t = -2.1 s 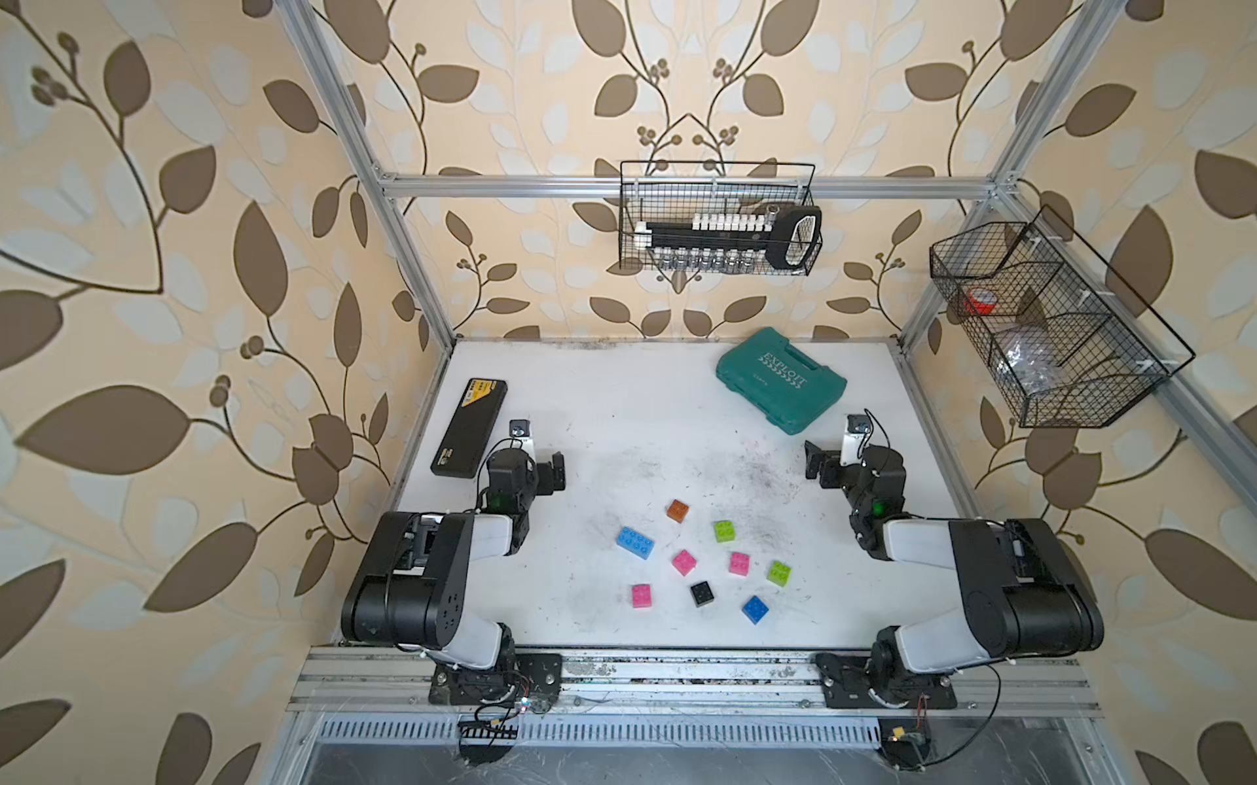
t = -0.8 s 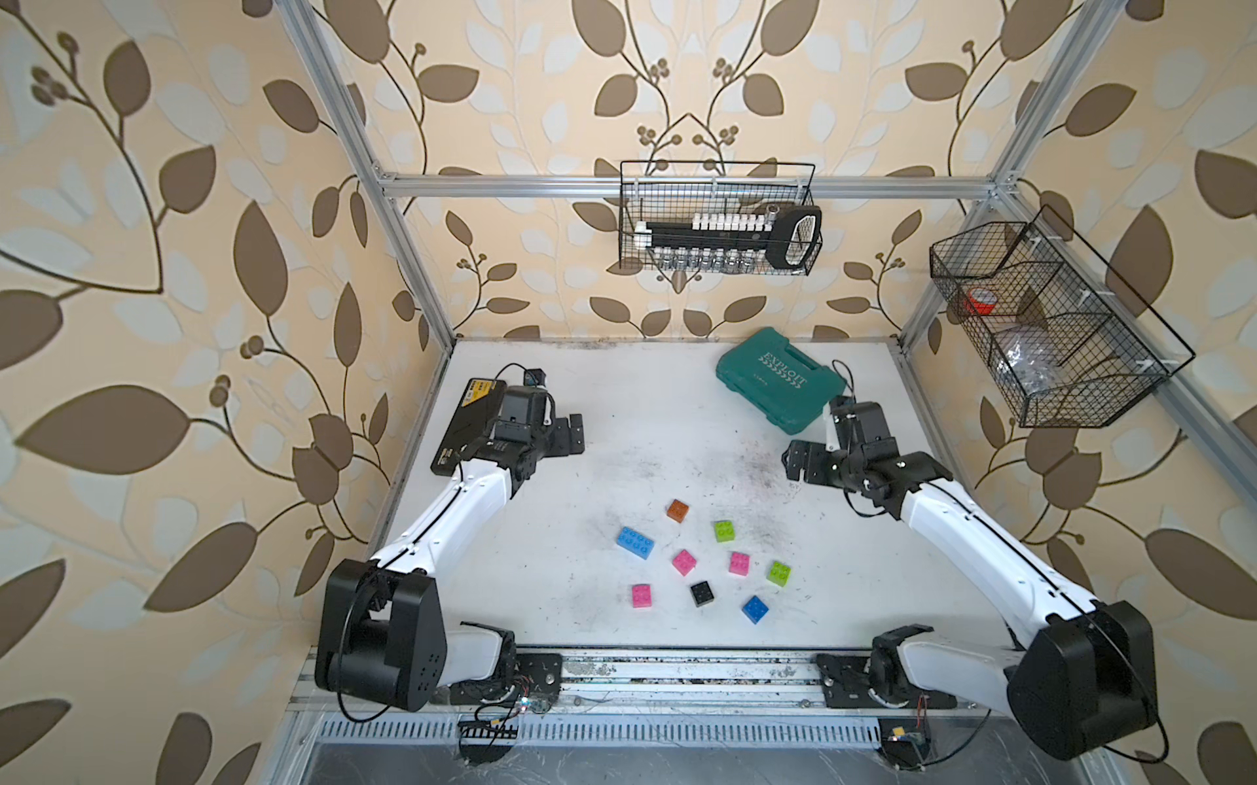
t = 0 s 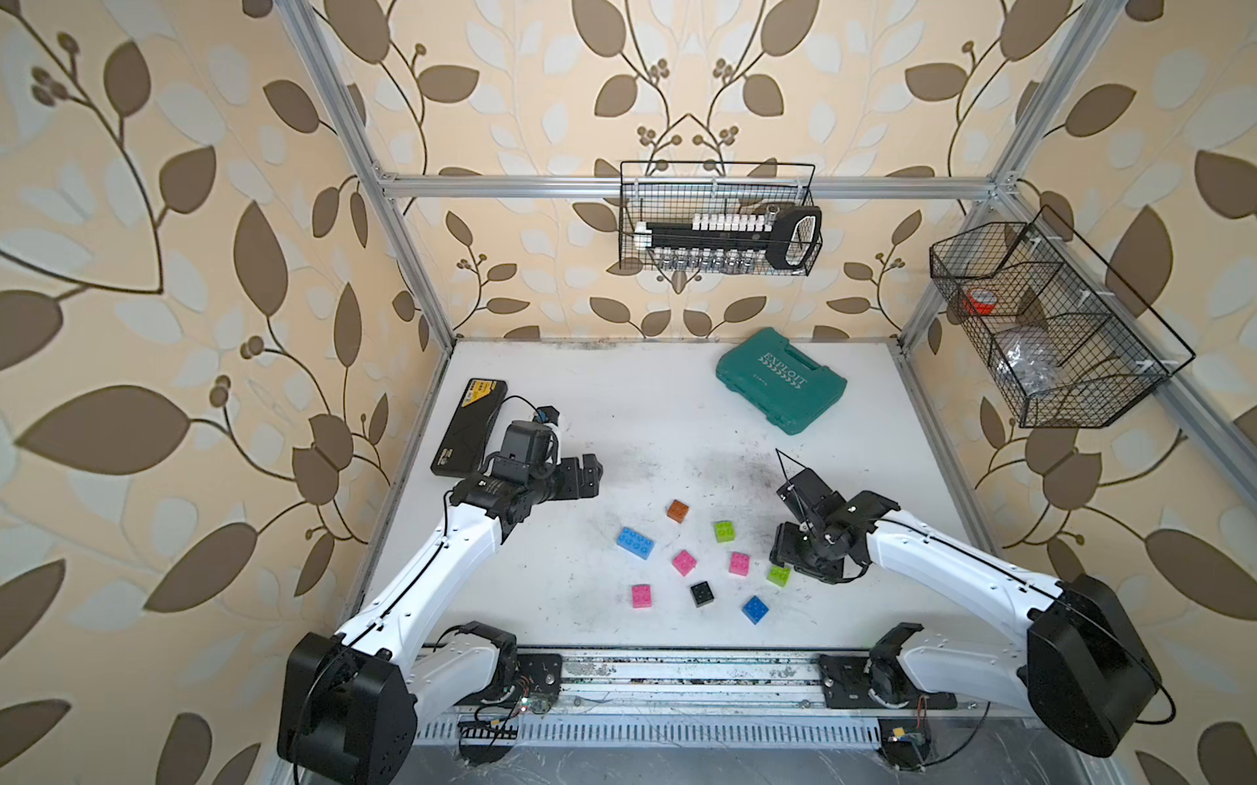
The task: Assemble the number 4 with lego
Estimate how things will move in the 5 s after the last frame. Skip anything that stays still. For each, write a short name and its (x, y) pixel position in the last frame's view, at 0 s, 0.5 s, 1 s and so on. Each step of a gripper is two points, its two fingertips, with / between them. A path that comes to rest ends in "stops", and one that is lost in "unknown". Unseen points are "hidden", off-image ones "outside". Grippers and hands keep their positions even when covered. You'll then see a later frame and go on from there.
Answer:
lime green square lego brick: (778, 573) (778, 573) (777, 571) (776, 567) hidden hidden hidden (725, 528) (725, 529) (725, 530) (733, 515)
robot's right gripper: (774, 558)/(807, 570) (768, 566)/(797, 577) (770, 573)/(791, 581) (767, 553)/(781, 557) (732, 532)/(745, 530) (726, 539)/(739, 536) (720, 529)/(733, 526) (720, 526)/(733, 523) (721, 530)/(733, 528) (720, 531)/(733, 529) (732, 514)/(745, 515)

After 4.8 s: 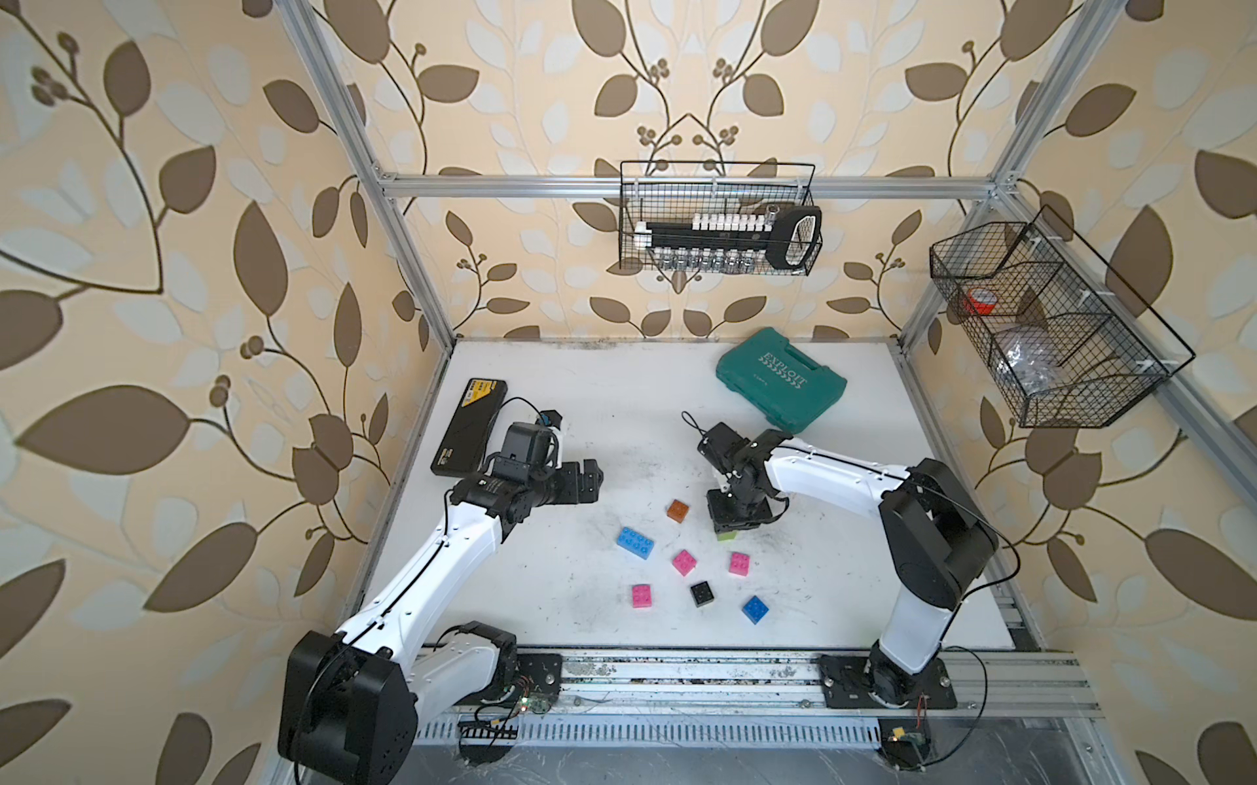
lime green square lego brick: (725, 530) (740, 501) (740, 494) (740, 493) (740, 493) hidden hidden hidden (740, 493) stops
lime green square lego brick: (725, 534) (740, 505) (740, 498) (740, 497) (740, 497) hidden hidden hidden (740, 497) stops
pink square lego brick: (738, 563) (738, 563) (738, 563) (738, 563) (738, 563) (738, 563) (738, 563) (738, 563) (750, 521) (752, 495) (750, 487)
robot's left gripper: (553, 478)/(601, 476) (553, 478)/(601, 476) (552, 477)/(601, 476) (552, 477)/(600, 475) (552, 476)/(600, 475) (552, 475)/(600, 474) (552, 475)/(600, 474) (552, 476)/(600, 474) (556, 475)/(603, 474) (577, 478)/(621, 478) (585, 481)/(628, 482)
robot's right gripper: (721, 530)/(734, 528) (733, 499)/(746, 500) (733, 492)/(751, 493) (727, 483)/(752, 483) (742, 551)/(770, 551) (724, 564)/(750, 567) (727, 563)/(750, 566) (733, 564)/(747, 566) (744, 520)/(758, 521) (746, 494)/(758, 493) (744, 485)/(756, 484)

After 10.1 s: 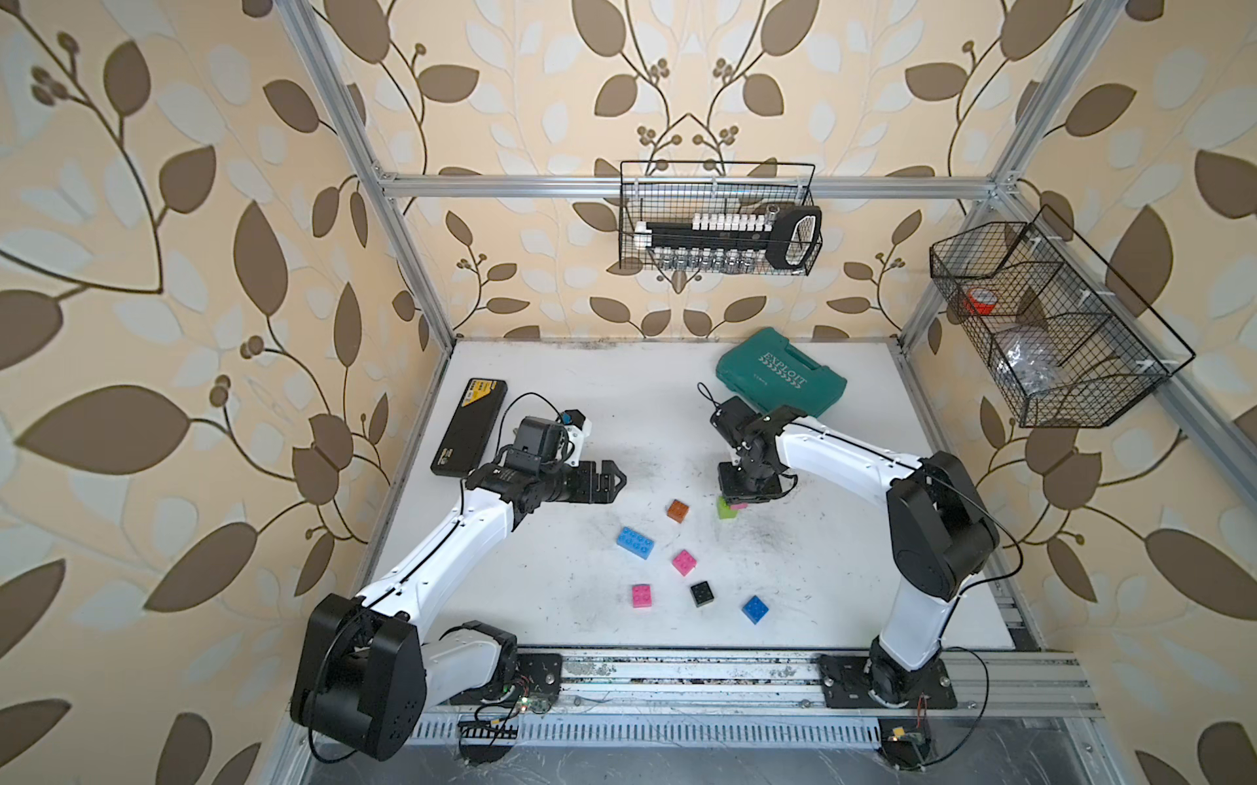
robot's left gripper: (581, 479)/(625, 481) (581, 479)/(625, 480) (597, 504)/(639, 517) (590, 537)/(639, 556) (590, 546)/(637, 568) (617, 523)/(664, 542) (620, 523)/(665, 538) (623, 555)/(662, 565) (614, 529)/(659, 545) (633, 538)/(670, 554) (628, 543)/(658, 557)
robot's right gripper: (730, 502)/(745, 501) (728, 508)/(751, 507) (732, 499)/(765, 498) (748, 496)/(787, 496) (760, 490)/(803, 492) (761, 488)/(806, 490) stops

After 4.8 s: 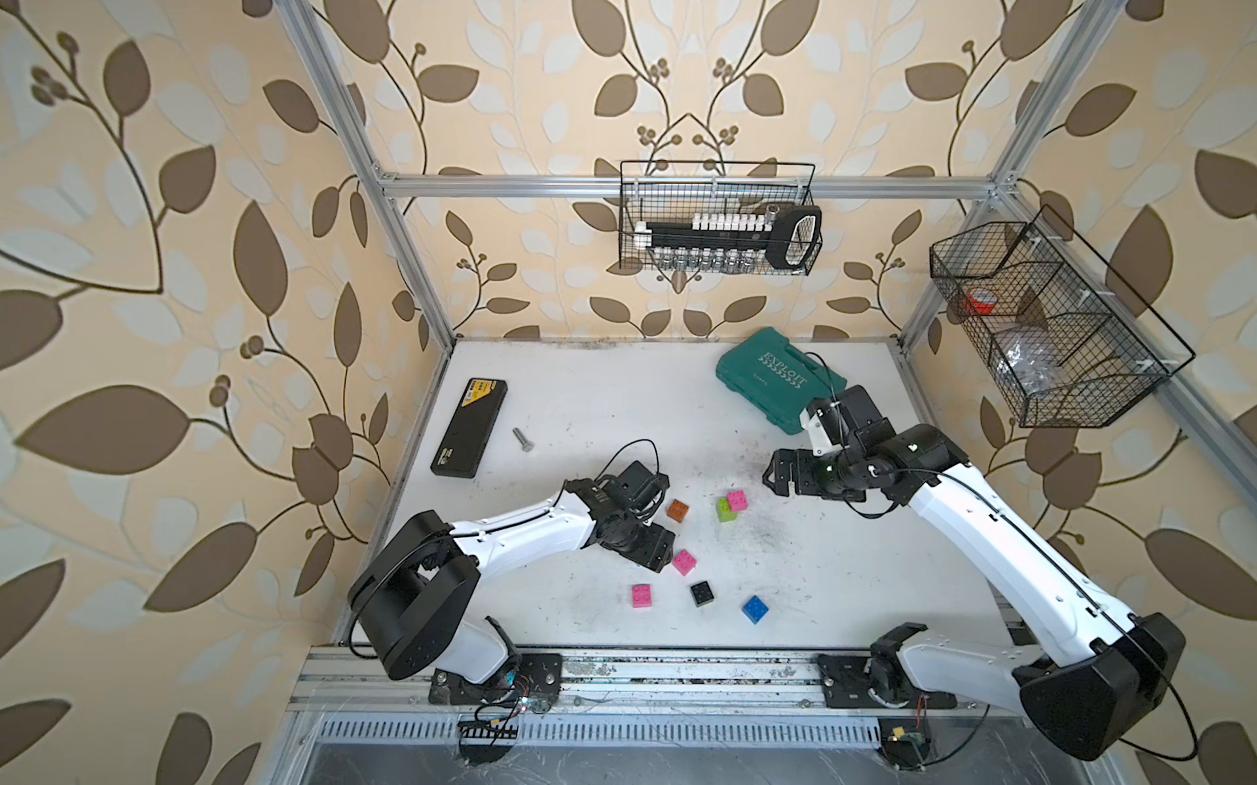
long light blue lego brick: hidden (648, 544) (648, 544) hidden hidden hidden (705, 521) (709, 522) (714, 514) stops
robot's left gripper: (635, 543)/(670, 558) (613, 552)/(643, 565) (621, 553)/(646, 566) (626, 553)/(649, 566) (630, 553)/(646, 563) (651, 525)/(665, 537) (687, 525)/(695, 541) (689, 520)/(695, 536) (696, 510)/(703, 526) stops
robot's right gripper: (766, 480)/(818, 485) (764, 487)/(814, 492) (763, 484)/(813, 489) (763, 484)/(813, 489) (763, 484)/(813, 489) (765, 488)/(813, 495) (753, 482)/(795, 489) (755, 483)/(793, 492) (759, 504)/(782, 513) stops

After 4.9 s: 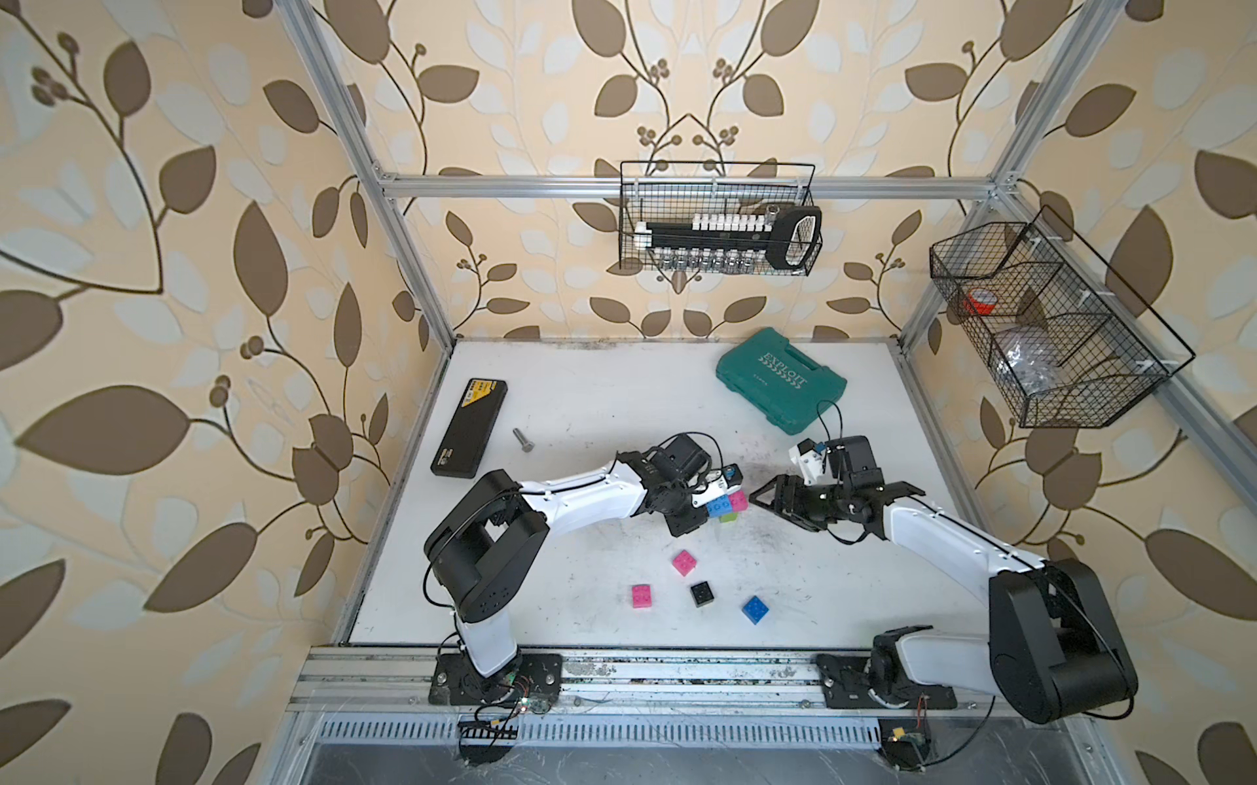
robot's right gripper: (752, 499)/(774, 511) (752, 499)/(772, 510) (752, 500)/(771, 511) (748, 503)/(766, 513) (741, 500)/(759, 510) (741, 500)/(758, 509) (738, 503)/(755, 512) (735, 505)/(752, 514) stops

